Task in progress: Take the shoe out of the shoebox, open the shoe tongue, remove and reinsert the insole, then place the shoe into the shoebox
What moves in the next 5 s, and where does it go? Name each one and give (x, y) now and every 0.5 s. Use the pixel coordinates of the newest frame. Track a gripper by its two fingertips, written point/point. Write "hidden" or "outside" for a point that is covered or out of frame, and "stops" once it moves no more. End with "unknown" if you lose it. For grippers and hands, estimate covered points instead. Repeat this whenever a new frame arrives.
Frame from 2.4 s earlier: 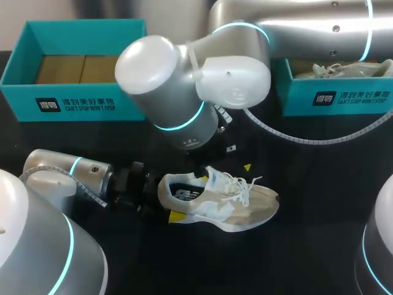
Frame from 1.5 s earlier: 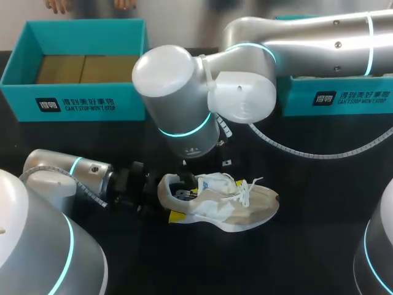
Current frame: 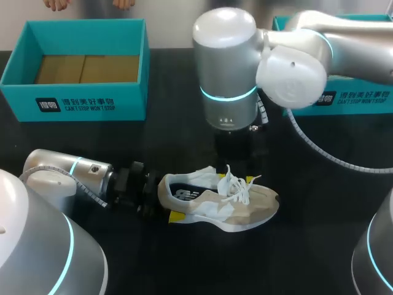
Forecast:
robot's right gripper: (228, 183)/(245, 184) (217, 188)/(232, 189) (223, 188)/(224, 188) (232, 187)/(233, 187) (242, 186)/(243, 187) (260, 194)/(261, 195) (259, 196)/(267, 200) (264, 191)/(282, 200) (275, 172)/(294, 177) (271, 142)/(289, 142) (252, 134)/(253, 134)

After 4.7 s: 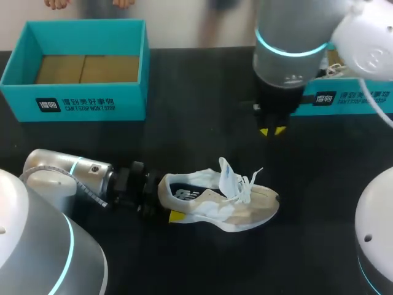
robot's right gripper: (266, 136)/(274, 135) (240, 130)/(240, 130) (223, 126)/(223, 126) (193, 145)/(193, 145) (189, 157)/(189, 157) (187, 164)/(187, 164) (186, 182)/(186, 182) (187, 185)/(187, 185) (189, 194)/(189, 194) (201, 196)/(201, 196) (214, 196)/(214, 196)

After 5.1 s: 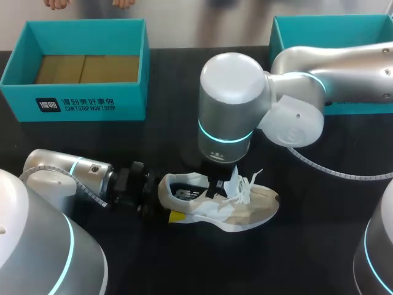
black insole with white logo: (217, 202) (217, 202) (217, 202) (217, 203) (217, 203) (216, 201) (217, 197) (219, 194) (213, 191) (199, 187) (192, 187)
robot's right gripper: (216, 196)/(216, 194) (212, 202)/(215, 190) (208, 209)/(210, 198) (208, 212)/(210, 202) (207, 215)/(209, 207) (206, 208)/(206, 207) (210, 196)/(210, 195) (217, 191)/(217, 190) (210, 187)/(210, 186) (190, 185)/(190, 184) (184, 188)/(180, 179)

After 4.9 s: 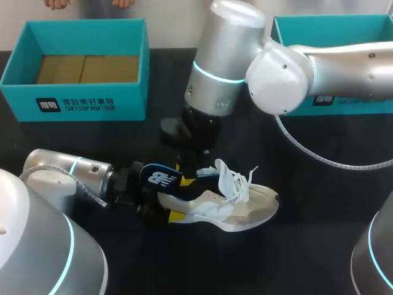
black insole with white logo: (192, 187) (192, 186) (192, 186) (192, 186) (192, 186) (193, 187) (191, 185) (180, 172) (176, 166) (167, 140) (172, 115)
robot's right gripper: (184, 188)/(181, 182) (188, 190)/(183, 167) (185, 190)/(181, 166) (182, 194)/(183, 171) (181, 198)/(185, 175) (181, 196)/(183, 185) (181, 194)/(182, 189) (174, 181)/(174, 180) (164, 165)/(164, 164) (152, 142)/(152, 141) (161, 117)/(161, 116)

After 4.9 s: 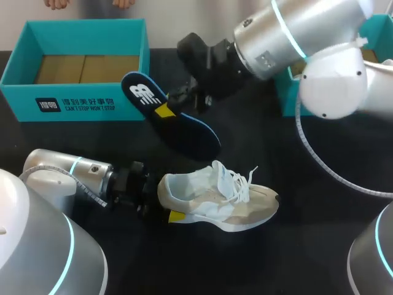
black insole with white logo: (172, 118) (173, 96) (189, 69) (192, 68) (204, 79) (220, 85) (229, 94) (234, 98) stops
robot's left gripper: (190, 193)/(185, 218) (190, 193)/(185, 218) (190, 193)/(185, 218) (190, 193)/(185, 218) (190, 193)/(185, 218) (190, 193)/(185, 218) (190, 193)/(185, 218) (190, 192)/(184, 218) (182, 189)/(177, 217) (167, 187)/(164, 215) (161, 183)/(158, 214)
robot's right gripper: (158, 117)/(158, 115) (159, 97)/(160, 96) (177, 67)/(178, 65) (178, 67)/(178, 66) (191, 73)/(191, 72) (210, 80)/(210, 79) (224, 93)/(223, 92) stops

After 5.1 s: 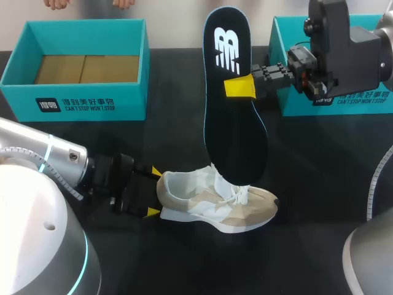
beige and white sneaker: (216, 202) (216, 202) (216, 202) (216, 202) (216, 202) (216, 202) (216, 202) (216, 201) (216, 200) (214, 199) (206, 201)
robot's left gripper: (160, 183)/(158, 214) (161, 179)/(157, 210) (159, 170)/(153, 202) (166, 169)/(158, 199) (169, 171)/(163, 201) (179, 163)/(174, 193) (196, 163)/(193, 192) (200, 166)/(199, 193) (201, 176)/(200, 188) (199, 183)/(199, 185) (200, 179)/(199, 181)

